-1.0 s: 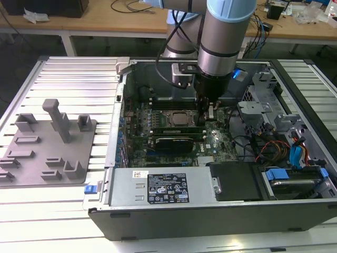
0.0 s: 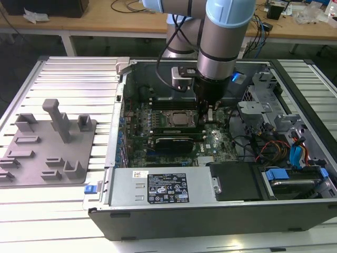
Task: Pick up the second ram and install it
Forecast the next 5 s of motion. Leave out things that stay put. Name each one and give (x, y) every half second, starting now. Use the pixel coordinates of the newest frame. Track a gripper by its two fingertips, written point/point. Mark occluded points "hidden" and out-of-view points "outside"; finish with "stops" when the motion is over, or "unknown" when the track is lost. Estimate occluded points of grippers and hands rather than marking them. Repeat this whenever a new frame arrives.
gripper: (198, 132)/(198, 132) (198, 133)/(198, 133) (199, 130)/(199, 130) (199, 129)/(199, 129) (193, 129)/(193, 129) (186, 130)/(186, 130) (178, 130)/(178, 130) (172, 130)/(172, 130) (168, 130)/(168, 130) stops

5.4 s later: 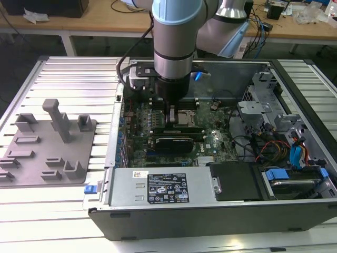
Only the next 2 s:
gripper: (168, 133)/(168, 133) (168, 134)/(168, 134) (168, 134)/(168, 134) (168, 128)/(168, 128) (169, 123)/(169, 123)

